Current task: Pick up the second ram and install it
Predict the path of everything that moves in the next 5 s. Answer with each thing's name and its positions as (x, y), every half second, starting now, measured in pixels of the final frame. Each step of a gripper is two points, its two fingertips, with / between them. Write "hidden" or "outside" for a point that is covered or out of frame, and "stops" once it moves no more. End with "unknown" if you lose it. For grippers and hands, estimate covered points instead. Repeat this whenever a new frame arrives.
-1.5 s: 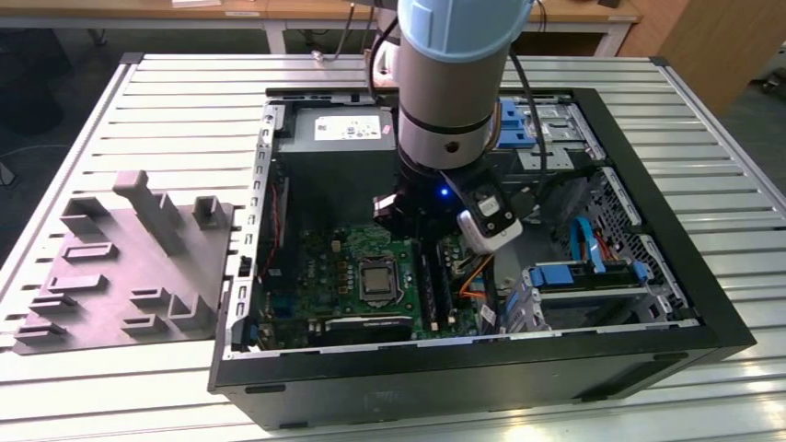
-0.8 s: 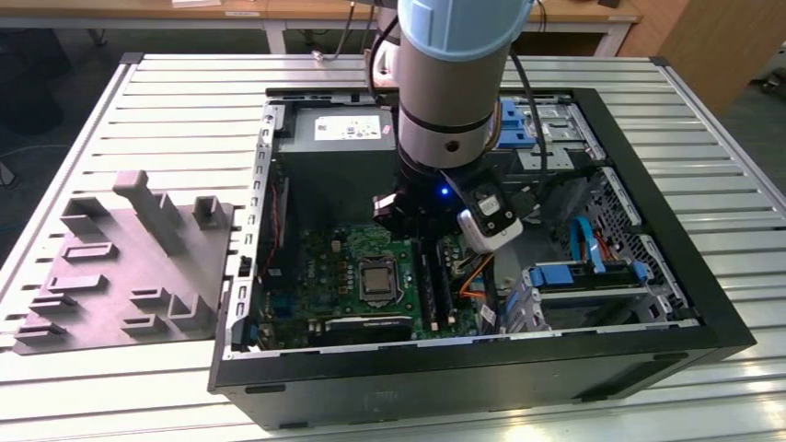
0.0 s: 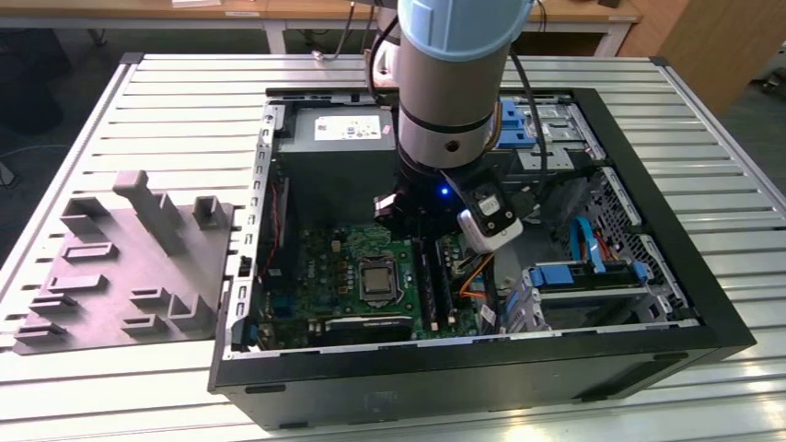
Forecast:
gripper: (431, 254)/(430, 254) (430, 254)/(430, 254) (430, 253)/(430, 253) (430, 250)/(430, 250) (429, 245)/(429, 245) (428, 241)/(428, 241) (428, 237)/(427, 237) (427, 235)/(427, 235) stops

